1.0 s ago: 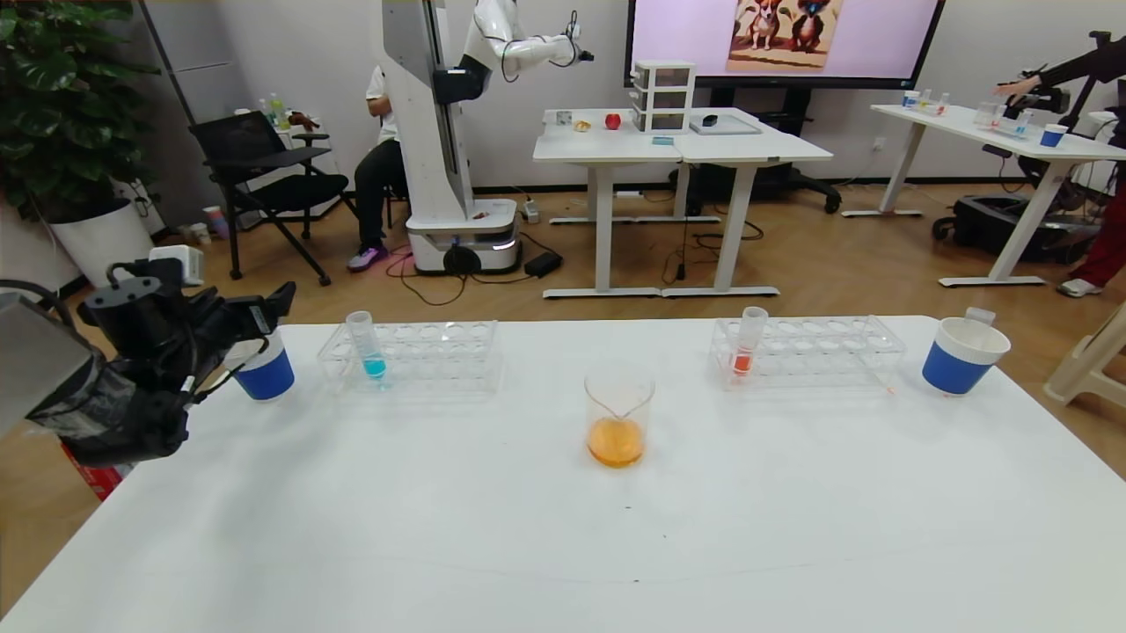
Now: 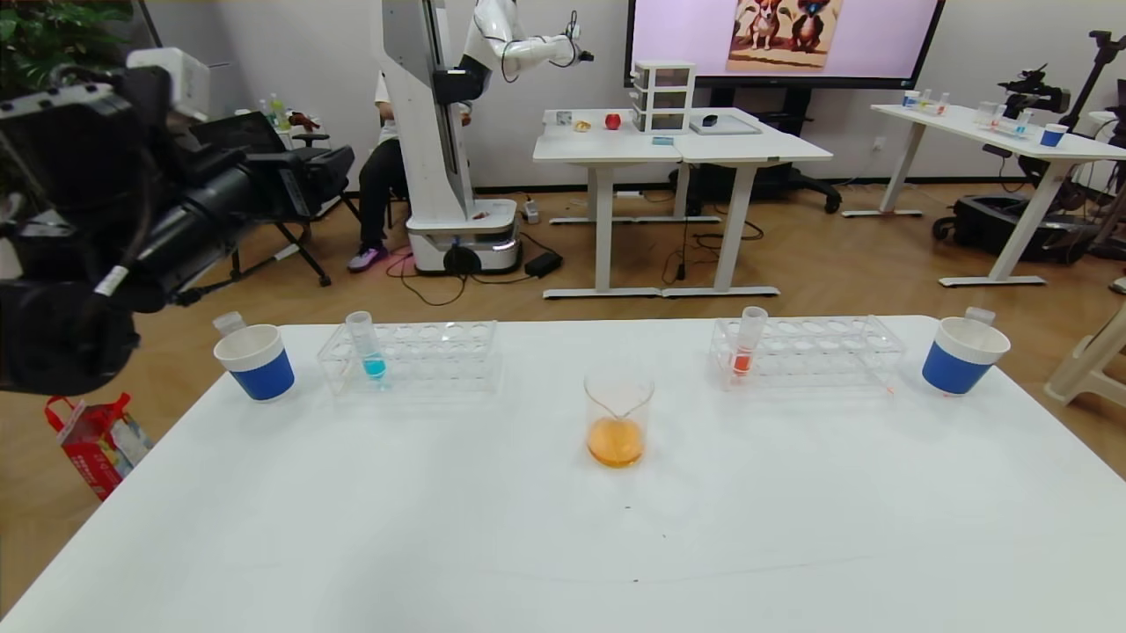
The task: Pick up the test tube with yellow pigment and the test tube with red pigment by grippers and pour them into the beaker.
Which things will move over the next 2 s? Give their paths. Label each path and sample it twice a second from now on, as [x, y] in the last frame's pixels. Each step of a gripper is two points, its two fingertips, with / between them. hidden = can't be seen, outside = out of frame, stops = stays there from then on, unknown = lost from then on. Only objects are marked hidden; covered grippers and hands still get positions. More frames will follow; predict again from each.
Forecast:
robot's left gripper: [263, 162]/[354, 158] [43, 64]/[185, 65] outside outside outside

